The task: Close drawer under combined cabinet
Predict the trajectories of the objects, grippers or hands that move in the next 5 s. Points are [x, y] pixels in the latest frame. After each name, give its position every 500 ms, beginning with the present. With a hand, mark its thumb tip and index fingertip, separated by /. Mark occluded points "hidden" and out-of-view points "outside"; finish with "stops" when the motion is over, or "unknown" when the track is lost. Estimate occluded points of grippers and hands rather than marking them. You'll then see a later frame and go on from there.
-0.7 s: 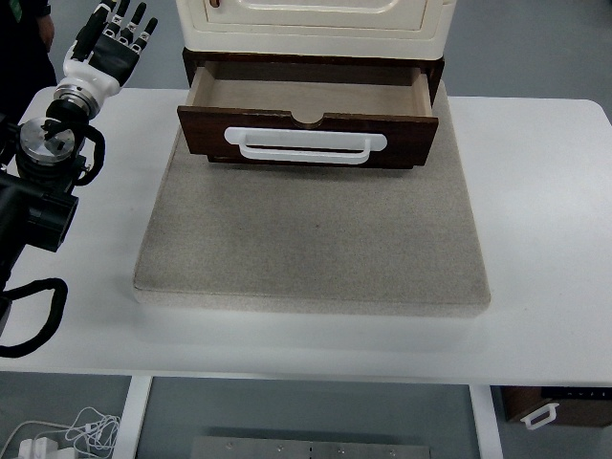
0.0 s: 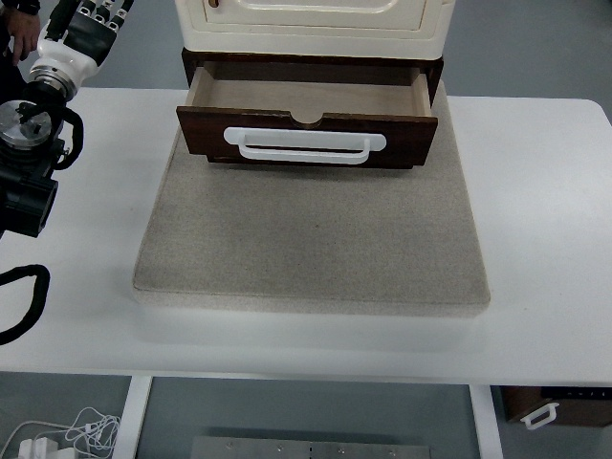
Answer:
black and white robot hand: [76, 0]/[90, 0] outside outside outside [224, 127]/[246, 47] [295, 250]/[359, 176] [284, 258]/[340, 197] [284, 242]/[335, 184] [279, 219]/[322, 160] [276, 197]/[312, 135] [283, 181]/[316, 120]

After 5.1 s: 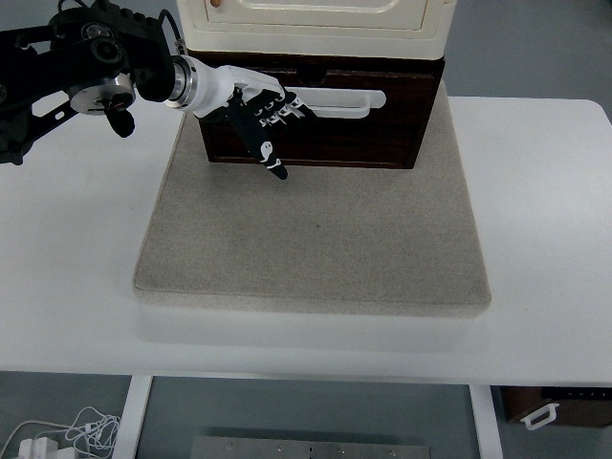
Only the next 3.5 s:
black and white robot hand: [285, 178]/[317, 118] [282, 172]/[313, 114] [295, 160]/[332, 100] [307, 149]/[350, 86] outside outside outside outside

